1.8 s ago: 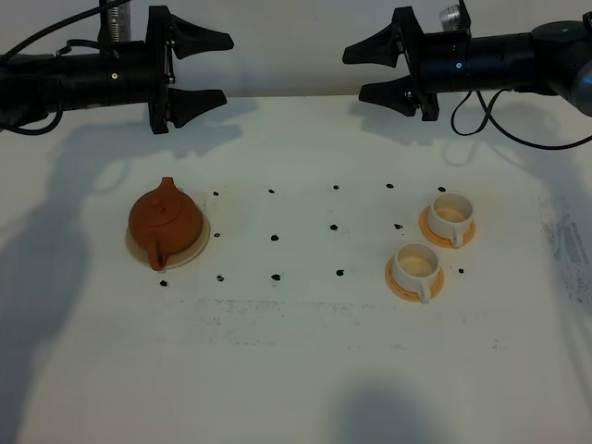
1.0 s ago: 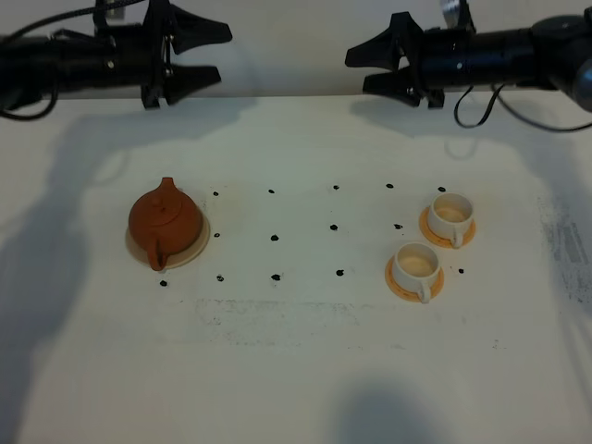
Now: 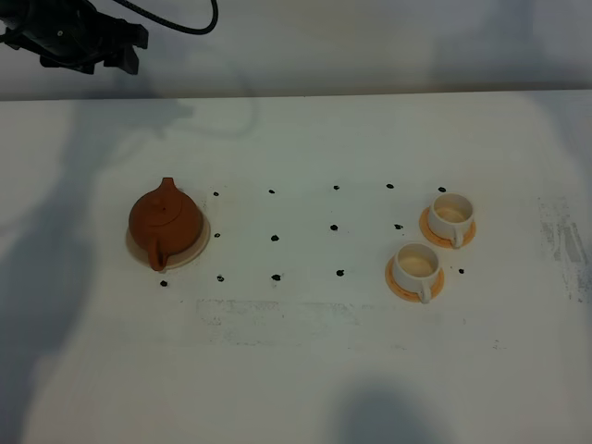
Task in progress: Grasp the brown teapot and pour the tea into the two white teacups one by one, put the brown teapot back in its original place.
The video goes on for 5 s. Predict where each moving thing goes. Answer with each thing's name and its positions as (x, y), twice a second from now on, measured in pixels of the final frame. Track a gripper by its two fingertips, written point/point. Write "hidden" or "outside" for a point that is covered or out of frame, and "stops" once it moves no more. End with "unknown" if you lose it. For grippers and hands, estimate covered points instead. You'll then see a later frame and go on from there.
left gripper: (137, 71)/(93, 71) (122, 75)/(77, 72) (121, 91)/(77, 88) (131, 81)/(86, 76) (110, 94)/(63, 85) (89, 107)/(40, 93) (73, 117)/(22, 100) (69, 119)/(17, 103) (79, 118)/(27, 104) (82, 117)/(30, 103) (84, 154)/(27, 147)

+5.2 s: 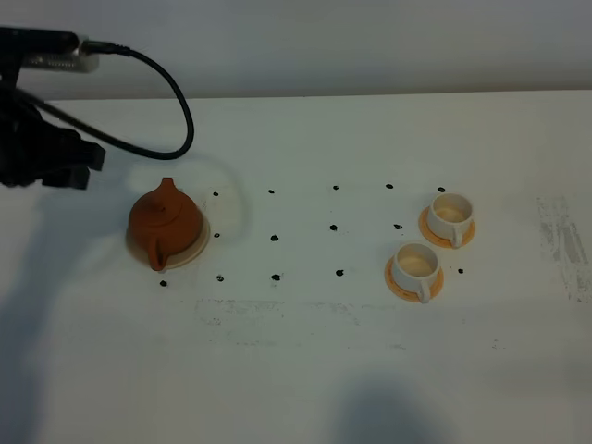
left gripper: (83, 187)/(23, 184) (85, 238)/(27, 240) (113, 259)/(63, 264) (142, 242)/(102, 250) (151, 239)/(114, 246) (154, 243)/(120, 249) (158, 247)/(124, 253) (161, 251)/(128, 258) (164, 255)/(131, 262) (164, 253)/(132, 261) (164, 252)/(133, 258)

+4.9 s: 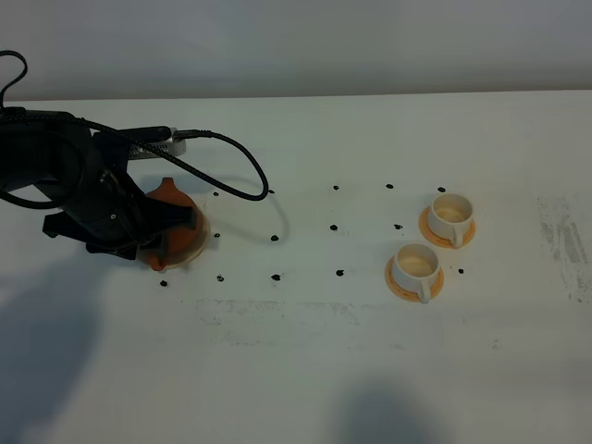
left gripper: (164, 252)/(133, 258) (162, 252)/(136, 257) (155, 252)/(145, 256) (154, 252)/(145, 254) (152, 247)/(144, 248) (150, 248)/(142, 249) (147, 255)/(139, 256) stops

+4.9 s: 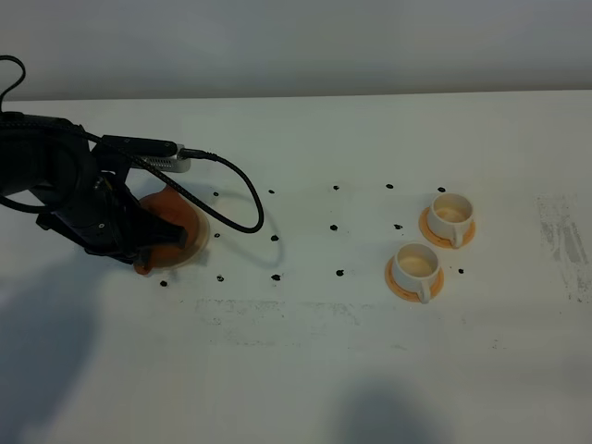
brown teapot: (162, 227) (163, 226) (161, 226) (157, 213) (165, 198) (178, 170) (207, 166) (266, 172) (320, 189) (347, 215) (353, 221)
left gripper: (146, 257)/(138, 258) (148, 256)/(139, 257) (144, 256)/(135, 256) (137, 241)/(128, 240) (141, 223)/(133, 221) (152, 193)/(144, 189) (179, 191)/(173, 185) (233, 194)/(227, 186) (282, 203)/(277, 194) (305, 217)/(302, 208) (308, 215)/(307, 205)

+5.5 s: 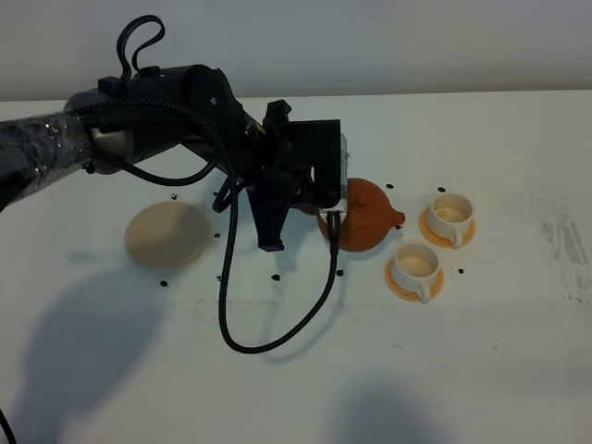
brown teapot: (354, 215) (360, 210) (366, 209) (372, 207) (370, 212) (369, 214) (372, 213) (375, 208) (376, 204) stops
left gripper: (309, 203)/(309, 193) (316, 196)/(316, 186) (323, 191)/(325, 182) (330, 187)/(333, 177) (331, 188)/(335, 179) (333, 188)/(336, 179) (337, 185)/(342, 177) (341, 179)/(347, 172) (343, 176)/(348, 168) (343, 174)/(349, 167) (347, 172)/(352, 165)

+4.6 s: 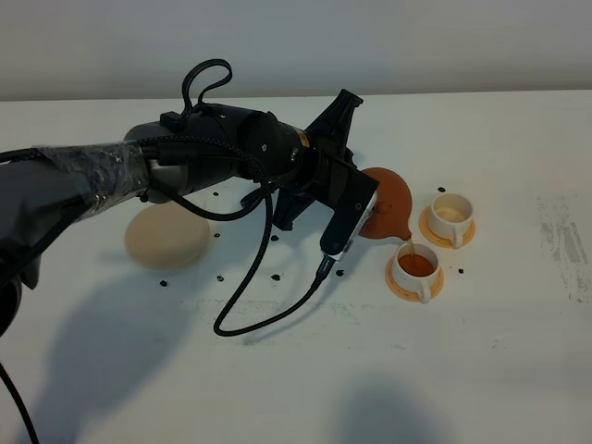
brown teapot: (376, 203) (380, 202) (381, 202) (382, 202) (384, 202) (385, 201) (387, 202) (391, 206) (386, 175) (343, 210) (317, 241)
left gripper: (343, 174)/(349, 166) (348, 172)/(353, 165) (349, 172)/(354, 165) (350, 172)/(356, 165) (352, 172)/(357, 165) (352, 171)/(358, 164) (353, 172)/(359, 165) (354, 179)/(358, 170) (341, 161)/(342, 152) (304, 208)/(301, 199) (283, 252)/(278, 244)

